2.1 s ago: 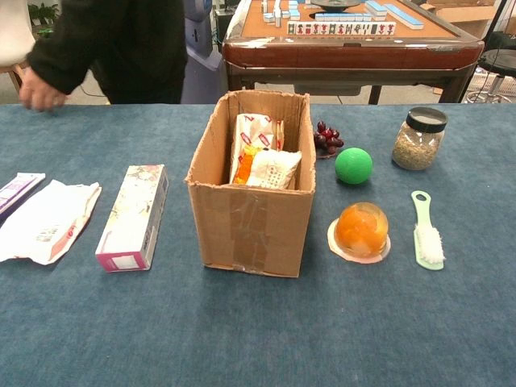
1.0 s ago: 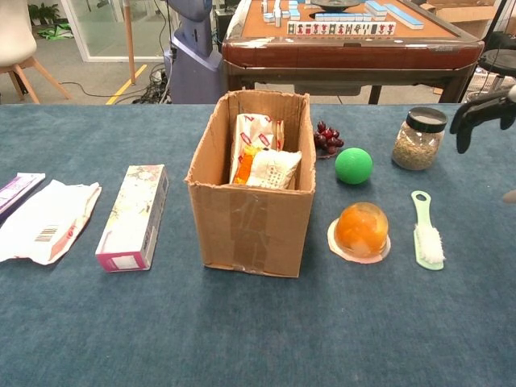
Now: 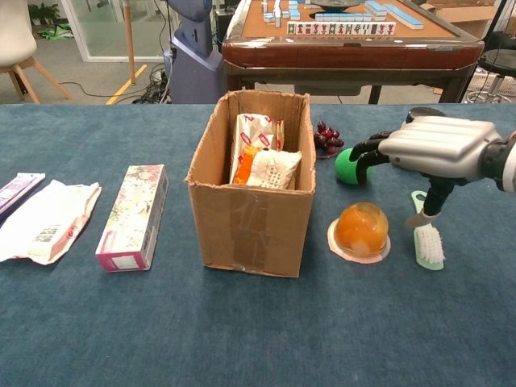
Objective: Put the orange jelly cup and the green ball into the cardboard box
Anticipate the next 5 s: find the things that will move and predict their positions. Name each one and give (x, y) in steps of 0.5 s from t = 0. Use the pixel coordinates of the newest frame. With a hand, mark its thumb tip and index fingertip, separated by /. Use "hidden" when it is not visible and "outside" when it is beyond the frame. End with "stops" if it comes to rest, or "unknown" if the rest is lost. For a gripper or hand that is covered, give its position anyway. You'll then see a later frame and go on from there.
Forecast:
orange jelly cup: (360, 232) (360, 232) (359, 232) (362, 211) (368, 177) (319, 106) (261, 141) (245, 185) hidden hidden hidden
robot hand: (406, 224)/(362, 182) (387, 242)/(341, 204) (380, 247)/(340, 210) (384, 228)/(346, 187) (391, 198)/(352, 150) (342, 131)/(305, 75) (286, 141)/(241, 77) (299, 128)/(243, 49) (368, 92)/(319, 12) (407, 104)/(369, 41) (397, 148)/(363, 97)

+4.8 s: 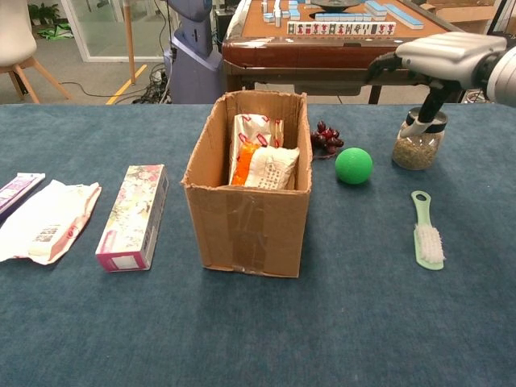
green ball: (353, 165) (353, 165) (353, 165) (352, 163) (349, 149) (338, 91) (299, 80) (252, 140) (235, 169) stops
robot hand: (401, 135)/(367, 81) (390, 167)/(356, 123) (372, 177)/(344, 138) (361, 177)/(338, 145) (358, 165)/(337, 133) (347, 112)/(326, 72) (310, 104)/(286, 58) (287, 129)/(248, 63) (344, 110)/(290, 28) outside outside

